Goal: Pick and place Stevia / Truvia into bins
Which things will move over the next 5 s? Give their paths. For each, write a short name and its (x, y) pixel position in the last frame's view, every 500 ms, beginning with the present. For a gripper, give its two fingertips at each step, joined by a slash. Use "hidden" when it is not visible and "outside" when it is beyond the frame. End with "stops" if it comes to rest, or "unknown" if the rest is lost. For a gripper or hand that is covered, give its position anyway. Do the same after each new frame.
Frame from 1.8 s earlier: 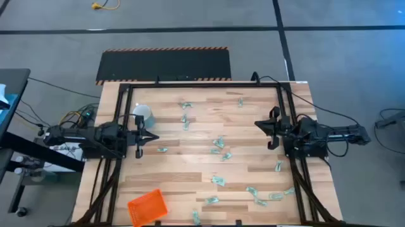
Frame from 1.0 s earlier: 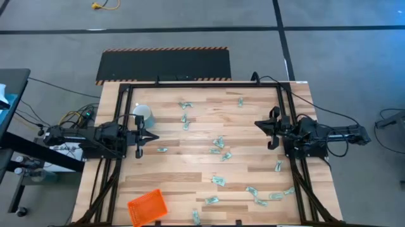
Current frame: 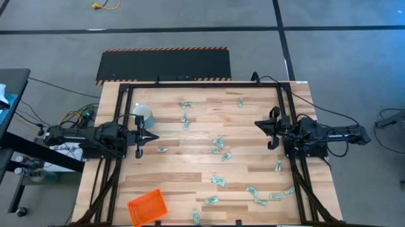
robot's left gripper: (159, 138)/(159, 138) (159, 137)/(159, 137) (159, 132)/(159, 132) (159, 131)/(159, 131) (145, 143)/(145, 143) (142, 141)/(142, 141) (157, 159)/(157, 159) (151, 183)/(151, 183) (146, 196)/(146, 196) (148, 194)/(148, 194) (151, 189)/(151, 193)

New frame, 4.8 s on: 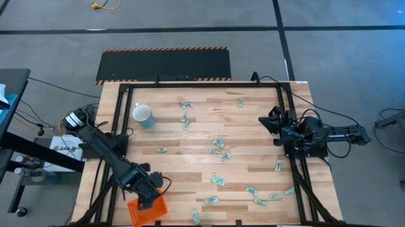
orange plastic basket: (147, 207) (147, 207) (147, 207) (150, 203) (152, 198) (167, 173) (191, 137) (209, 119) (217, 117) (222, 118) (226, 121)
robot's left gripper: (150, 191)/(150, 192) (153, 186)/(154, 195) (154, 187)/(155, 196) (151, 186)/(152, 194) (155, 190)/(155, 190) (179, 161)/(179, 161) (202, 117)/(202, 117) (213, 108)/(213, 108) (226, 105)/(226, 105) (229, 107)/(229, 107) (229, 108)/(229, 112)

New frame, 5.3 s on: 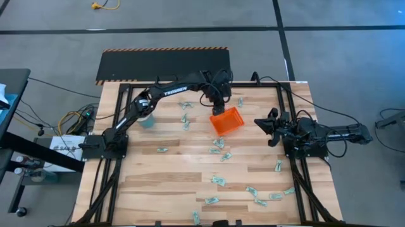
robot's left gripper: (222, 103)/(223, 109) (196, 99)/(198, 105) (189, 98)/(191, 104) (184, 111)/(184, 117) (169, 134)/(169, 139) (163, 140)/(163, 145) stops
robot's right gripper: (254, 121)/(254, 121) (254, 120)/(254, 120) (254, 122)/(254, 122) (254, 123)/(254, 123) (255, 118)/(255, 118) (257, 114)/(257, 114) (264, 120)/(264, 120) (267, 124)/(269, 123) (263, 127)/(269, 123) (263, 127)/(266, 124) (265, 126)/(266, 125)

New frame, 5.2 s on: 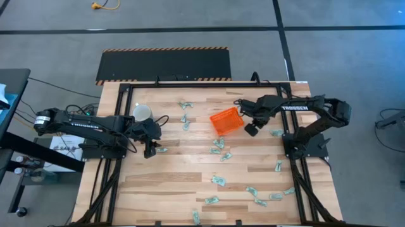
green sweetener packet: (162, 149) (162, 149) (162, 149) (162, 149) (162, 149) (163, 149) (178, 138) (197, 123) (215, 119) (218, 122) (220, 130)
robot's left gripper: (161, 140)/(162, 146) (161, 140)/(162, 146) (158, 142)/(159, 148) (160, 146)/(160, 154) (161, 147)/(161, 154) (164, 149)/(164, 150) (175, 146)/(175, 146) (202, 123)/(202, 123) (217, 120)/(217, 120) (217, 119)/(217, 121) (206, 114)/(206, 120)
robot's right gripper: (258, 124)/(258, 124) (230, 121)/(230, 120) (228, 119)/(230, 116) (228, 120)/(231, 115) (228, 120)/(231, 115) (228, 120)/(230, 115) (229, 120)/(231, 116) (235, 122)/(237, 118) (243, 123)/(245, 119) stops

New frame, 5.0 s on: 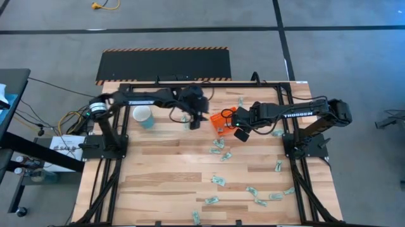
green sweetener packet: (184, 118) hidden hidden hidden hidden hidden (191, 117) (202, 118) (213, 118) (217, 120) (217, 121)
robot's left gripper: (206, 114)/(206, 120) (181, 120)/(181, 125) (185, 116)/(187, 121) (183, 112)/(186, 117) (183, 114)/(187, 119) (184, 116)/(184, 118) (192, 110)/(192, 110) (219, 113)/(219, 113) (223, 117)/(223, 117) (221, 116)/(221, 120) (186, 117)/(187, 121)

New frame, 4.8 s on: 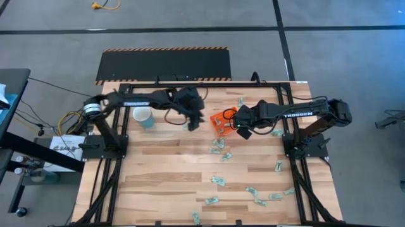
green sweetener packet: (186, 125) hidden hidden hidden hidden hidden (210, 116) (218, 119) (219, 121) (220, 123) (221, 124)
robot's left gripper: (201, 117)/(202, 121) (184, 120)/(186, 124) (184, 121)/(187, 124) (186, 124)/(189, 129) (184, 121)/(186, 125) (190, 120)/(190, 121) (216, 112)/(216, 113) (218, 117)/(218, 117) (218, 119)/(219, 123) (210, 119)/(211, 125) (208, 121)/(208, 126)
robot's right gripper: (249, 121)/(252, 117) (248, 121)/(251, 117) (247, 121)/(250, 117) (247, 121)/(250, 117) (247, 121)/(250, 117) (247, 121)/(249, 117) (247, 121)/(250, 117) (247, 123)/(250, 119) (252, 123)/(255, 120) (271, 128)/(274, 124) (273, 131)/(276, 127)

